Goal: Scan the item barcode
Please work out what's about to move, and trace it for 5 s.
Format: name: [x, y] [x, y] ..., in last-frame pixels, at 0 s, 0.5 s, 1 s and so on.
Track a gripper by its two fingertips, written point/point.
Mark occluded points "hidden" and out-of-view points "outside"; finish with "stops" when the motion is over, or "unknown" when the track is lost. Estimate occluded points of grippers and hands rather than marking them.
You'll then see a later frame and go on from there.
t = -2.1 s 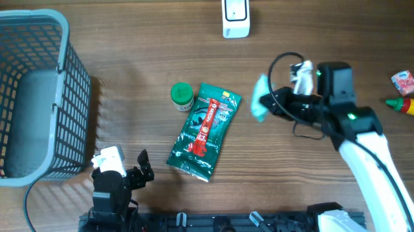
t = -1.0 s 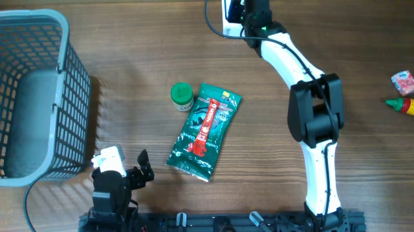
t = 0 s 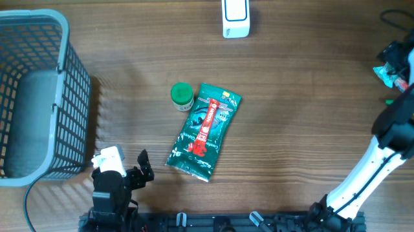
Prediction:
small jar with green lid: [182, 97] [182, 97] [182, 97] [182, 97] [186, 99] [201, 87] [240, 91] [257, 149] [248, 92] [239, 36] hidden
robot's right gripper: [391, 58]/outside [312, 28]/[331, 61] [171, 89]/[200, 79] [165, 96]/[191, 83] [172, 101]/[192, 92] [193, 89]/[212, 82] [226, 89]/[248, 89] [243, 150]/[264, 149] [250, 94]/[273, 94] [237, 20]/[262, 17] outside

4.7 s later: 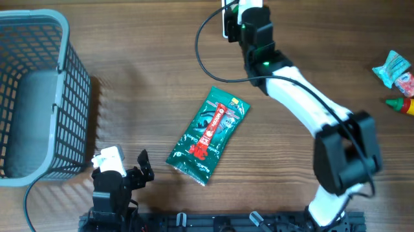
small jar with green lid: [235, 13] hidden hidden [374, 72] [398, 88] stops
robot's right gripper: [230, 8]/[253, 4] outside [270, 2]/[291, 3] [369, 69]/[385, 83] [407, 46]/outside [295, 41]/[318, 65] [200, 119]/[224, 125] [211, 120]/[223, 125] [215, 123]/[219, 124] [200, 124]/[229, 129] [211, 114]/[228, 121]

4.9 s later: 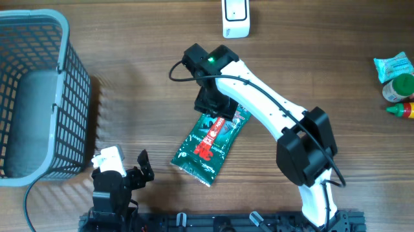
red Nescafe stick sachet: [215, 126] [219, 128] [223, 131] [203, 128] [175, 124] [175, 126] [184, 125] [217, 115] [231, 109] [242, 104] hidden
green 3M gloves package: [213, 137] [216, 141] [219, 145] [219, 143] [218, 139] stops
robot's right gripper: [209, 112]/[227, 118] [215, 121]/[228, 127] [226, 130]/[228, 130] [202, 115]/[203, 115] [165, 120]/[166, 120] [167, 123]/[168, 123] [172, 121]/[172, 122] [214, 105]/[215, 105] [246, 101]/[246, 101] [244, 94]/[244, 94] [224, 62]/[225, 61]

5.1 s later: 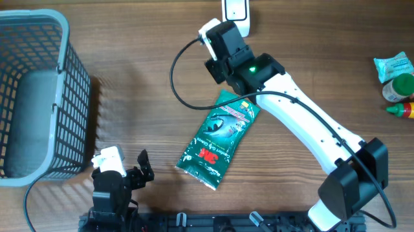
green 3M gloves package: [218, 139] [218, 139] [218, 139] [218, 139] [218, 139] [218, 139] [218, 139] [218, 140] [221, 141] [226, 138] [226, 135]
robot's right gripper: [220, 52]/[221, 52] [232, 1]/[233, 1] outside [359, 40]/[359, 40] [332, 26]/[367, 29] [255, 59]/[291, 66] [223, 106]/[256, 110] [202, 129]/[231, 126] [206, 131]/[227, 113] [238, 121]/[239, 121] [220, 119]/[241, 108]

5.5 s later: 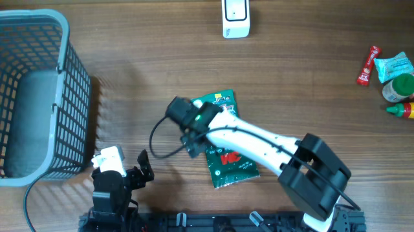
green 3M gloves package: [225, 139] [224, 140] [215, 140] [197, 126] [181, 113] [174, 102] [157, 104] [172, 101] [214, 95] [244, 77] [243, 37]
robot's right gripper: [197, 145]/[223, 128] [204, 150]/[223, 139] [210, 146]/[211, 146] [194, 131]/[195, 131] [184, 125]/[184, 125] [183, 123]/[183, 123] [171, 119]/[171, 118] [169, 119]/[169, 119] [204, 114]/[205, 113] [243, 73]/[244, 73] [238, 43]/[238, 42]

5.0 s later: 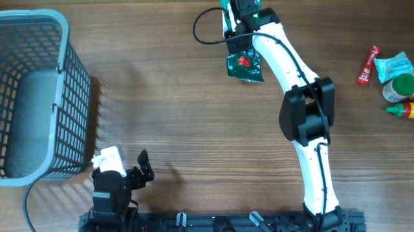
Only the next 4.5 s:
green 3M gloves package: [243, 37] [296, 45] [360, 63] stops
robot's left gripper: [114, 160]/[145, 152] [114, 160]/[145, 152] [114, 160]/[145, 152] [114, 160]/[145, 152] [114, 160]/[145, 152] [114, 160]/[145, 152] [114, 160]/[145, 152] [114, 160]/[145, 152] [114, 160]/[145, 152] [105, 127]/[140, 125]
robot's right gripper: [238, 43]/[238, 42] [310, 47]/[311, 47] [354, 38]/[382, 51] [379, 10]/outside [369, 91]/[413, 104] [366, 124]/outside [315, 116]/[353, 108] [299, 119]/[330, 117] stops

